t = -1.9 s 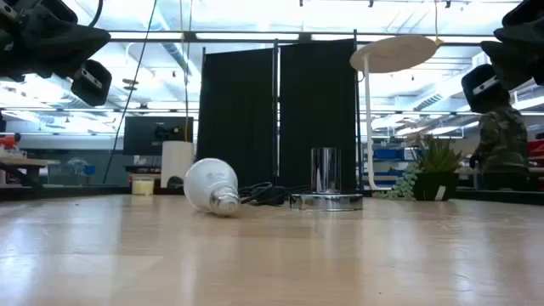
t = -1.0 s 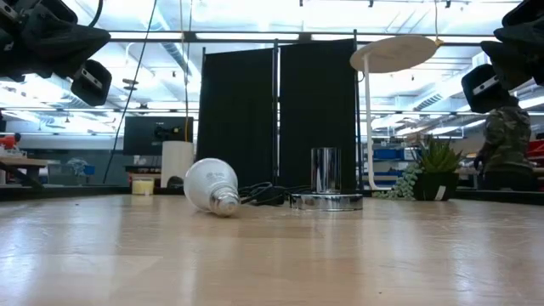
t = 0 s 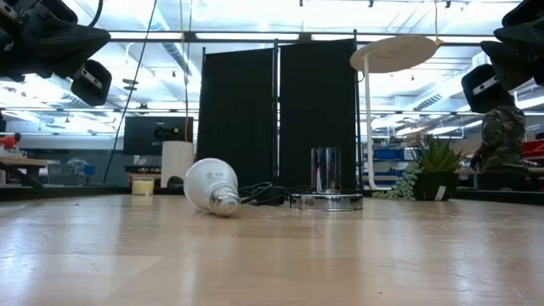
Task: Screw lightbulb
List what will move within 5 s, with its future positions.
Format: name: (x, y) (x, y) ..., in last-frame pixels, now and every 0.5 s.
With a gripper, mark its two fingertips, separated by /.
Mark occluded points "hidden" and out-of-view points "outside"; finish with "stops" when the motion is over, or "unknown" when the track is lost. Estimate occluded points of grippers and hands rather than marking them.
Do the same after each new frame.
robot's left gripper: (110, 43)/(109, 42) (115, 34)/(114, 33) (124, 36)/(124, 35) (125, 23)/(123, 20) (166, 47)/(156, 31) (182, 37)/(167, 10) (131, 82)/(114, 58) (152, 120)/(132, 112) (217, 120)/(200, 122) (225, 139)/(196, 133) (242, 148)/(214, 153)
robot's right gripper: (497, 34)/(484, 44) (498, 34)/(484, 44) outside/(482, 9) outside outside outside/(353, 12) (314, 32)/(308, 53) (315, 45)/(309, 67) (340, 100)/(331, 116) (351, 112)/(335, 125) (340, 101)/(323, 119)

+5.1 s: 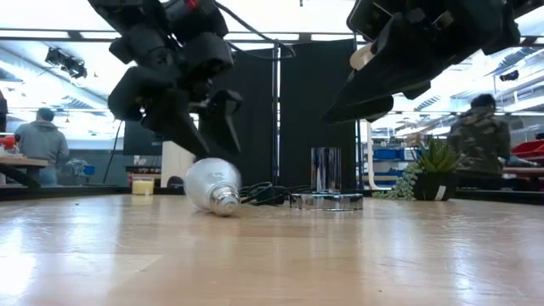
white light bulb: (212, 186) (270, 189) (272, 189) (313, 190) (340, 190) (335, 190) (328, 189) (316, 188) (311, 180) (333, 144) (356, 107)
robot's left gripper: (240, 156)/(211, 160) (228, 160)/(198, 155) (222, 168)/(191, 168) (264, 206)/(248, 244) (286, 190)/(280, 221) (296, 180)/(296, 206) (305, 185)/(305, 213) (290, 208)/(283, 233) (290, 208)/(286, 226) (308, 169)/(314, 182) (341, 134)/(353, 139)
robot's right gripper: (337, 102)/(322, 119) (336, 105)/(322, 120) (359, 136)/(339, 142) (381, 167)/(354, 169) (394, 172)/(366, 179) (411, 198)/(390, 202) (388, 170)/(371, 184) (342, 156)/(341, 171) (352, 164)/(347, 176) (383, 139)/(376, 150) (409, 129)/(400, 137)

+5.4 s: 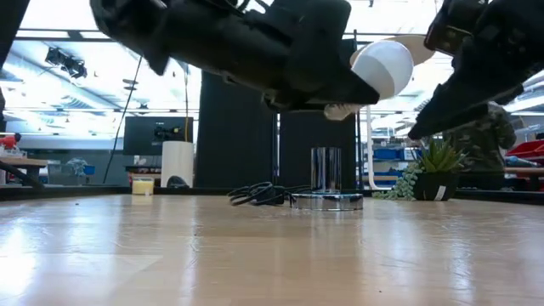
white light bulb: (374, 77) (361, 81) (348, 80) (339, 76) (327, 85) (325, 91) (323, 98) (324, 96) (323, 100) (320, 106) (320, 108)
robot's left gripper: (361, 103)/(376, 98) (351, 107)/(362, 102) (347, 110)/(359, 106) (337, 101)/(348, 97) (331, 113)/(340, 108) (329, 117)/(338, 113) (328, 127)/(335, 121) (330, 124)/(337, 119) (328, 129)/(335, 125) (325, 135)/(331, 132) (324, 138)/(330, 135)
robot's right gripper: (416, 120)/(408, 134) (392, 98)/(386, 108) (375, 64)/(366, 82) (360, 65)/(355, 83) (353, 71)/(349, 87) (350, 73)/(348, 89) (334, 97)/(334, 110) (337, 101)/(336, 114) (341, 108)/(340, 119) (343, 112)/(341, 121) (349, 121)/(347, 129)

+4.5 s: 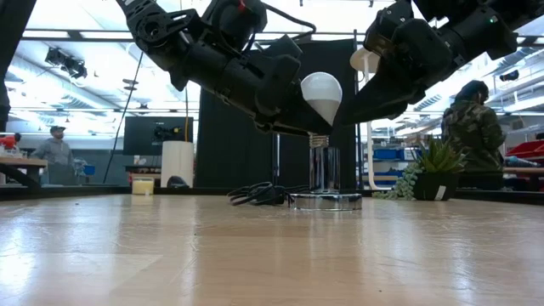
white light bulb: (320, 106) (320, 108) (319, 110) (317, 114) (316, 114) (318, 114) (319, 117) (317, 119) (316, 120) (314, 122) (314, 124)
robot's left gripper: (325, 135)/(331, 132) (324, 138)/(330, 135) (322, 141)/(327, 139) (320, 145)/(327, 142) (318, 146)/(325, 144) (321, 139)/(328, 137) (320, 141)/(327, 138) (309, 137)/(317, 133) (297, 138)/(302, 133) (278, 89)/(280, 82) (295, 97)/(292, 86)
robot's right gripper: (343, 112)/(341, 121) (349, 121)/(347, 129) (351, 118)/(348, 125) (330, 86)/(327, 96) (329, 97)/(327, 105) (335, 103)/(333, 111) (336, 105)/(334, 113) (335, 112)/(333, 119) (338, 115)/(334, 121) (358, 139)/(352, 143) (363, 156)/(358, 159)

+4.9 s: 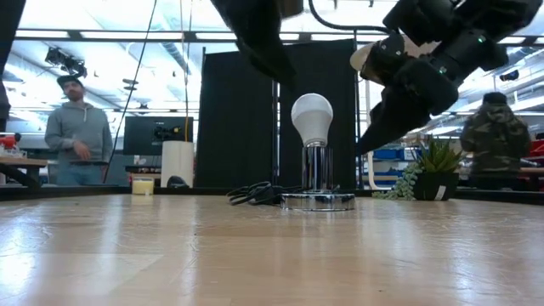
white light bulb: (313, 124) (319, 123) (325, 121) (328, 121) stops
robot's left gripper: (294, 92)/(293, 81) (298, 100)/(297, 85) (303, 113)/(296, 95) (287, 106)/(284, 88) (275, 99)/(273, 84) (281, 139)/(286, 128) (295, 165)/(306, 159) (308, 170)/(323, 167) (325, 174)/(340, 173) stops
robot's right gripper: (357, 149)/(352, 153) (357, 150)/(355, 153) (357, 151)/(355, 153) (367, 155)/(363, 155) (377, 128)/(370, 130) (372, 77)/(362, 85) (351, 76)/(336, 90) (345, 89)/(329, 104) (340, 98)/(325, 113) (331, 106)/(317, 118) (326, 115)/(314, 122)

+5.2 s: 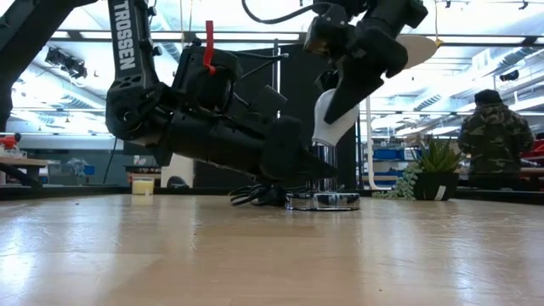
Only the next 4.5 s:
white light bulb: (332, 122) (327, 102) (340, 99) (341, 105) (341, 110) (339, 106) (345, 109) stops
chrome lamp base with socket: (322, 182) (324, 181) (341, 181) stops
robot's left gripper: (325, 175)/(336, 174) (328, 174)/(338, 172) (348, 174)/(355, 171) (349, 173)/(356, 170) (348, 173)/(356, 171) stops
robot's right gripper: (326, 122)/(314, 127) (320, 100)/(309, 107) (340, 102)/(319, 112) (342, 107)/(323, 118) (341, 120)/(319, 127) (339, 121)/(319, 125) (343, 131)/(326, 137) (336, 129)/(322, 136) (315, 121)/(304, 132) (320, 94)/(305, 110)

